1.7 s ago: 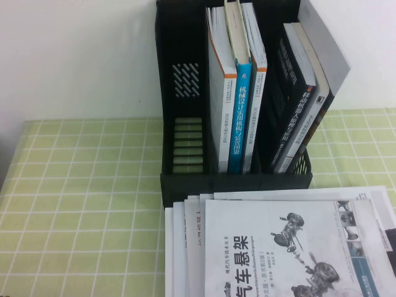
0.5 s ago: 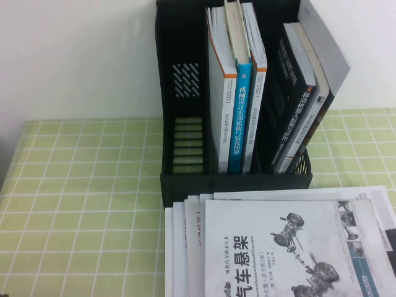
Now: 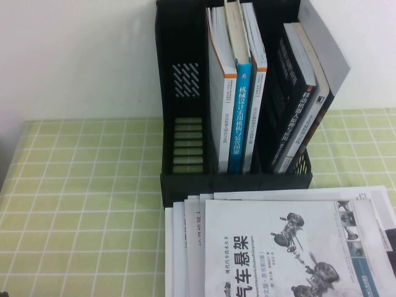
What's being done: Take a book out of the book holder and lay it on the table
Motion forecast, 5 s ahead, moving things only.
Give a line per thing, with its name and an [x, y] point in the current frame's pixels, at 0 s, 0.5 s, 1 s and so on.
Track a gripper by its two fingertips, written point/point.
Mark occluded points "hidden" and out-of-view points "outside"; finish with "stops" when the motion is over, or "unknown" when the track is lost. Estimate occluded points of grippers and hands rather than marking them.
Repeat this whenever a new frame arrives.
robot's left gripper: outside outside outside outside outside [124, 74]/[124, 74] [242, 26]/[242, 26] [328, 52]/[328, 52] [347, 61]/[347, 61] [354, 57]/[354, 58] [337, 71]/[337, 71]
robot's right gripper: outside outside outside outside outside outside outside [379, 87]/[385, 87] [377, 83]/[385, 83] [365, 97]/[373, 97] [364, 97]/[373, 97]

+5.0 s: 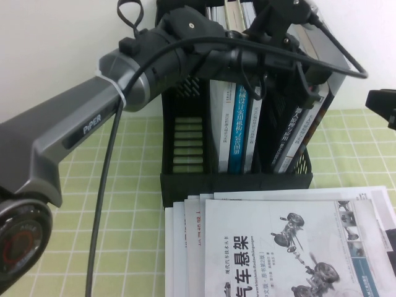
thin robotics brochure: [311, 84] [309, 84] [309, 83] [314, 75] [321, 57] [329, 83] [320, 172] [309, 200] [296, 223] [294, 242] [292, 254]
black book: [288, 96] [281, 95] [276, 95] [274, 94] [267, 93] hidden hidden [290, 96] stops
light grey book: [301, 99] [294, 98] [288, 97] [285, 97] [278, 96] hidden hidden [303, 99] stops
robot's left gripper: [337, 71]/[337, 71] [312, 68]/[312, 68] [309, 68]/[309, 68] [308, 66]/[308, 66] [286, 45]/[286, 45] outside [73, 131]/[73, 131] [66, 218]/[66, 218] [66, 220]/[66, 221] [65, 220]/[65, 220] [67, 227]/[67, 227]
robot's right gripper: [364, 97]/[373, 97] [342, 107]/[362, 101] [303, 107]/[324, 101] [293, 110]/[295, 109] [341, 17]/[342, 17] outside [347, 150]/[347, 148] [301, 185]/[301, 183] [257, 255]/[257, 253] outside/[277, 281] [231, 278]/[231, 271]

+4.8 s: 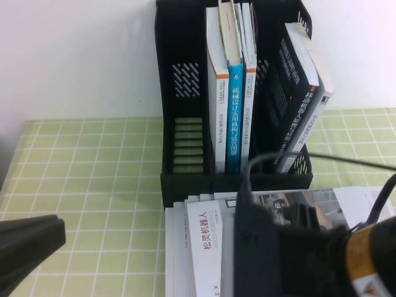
robot's left gripper: [66, 224]/[66, 224] [56, 291]/[56, 291] [30, 287]/[30, 287] [36, 286]/[36, 286] [30, 287]/[30, 287] outside outside stops
robot's right gripper: outside/[229, 296] outside outside outside outside outside outside outside outside outside outside

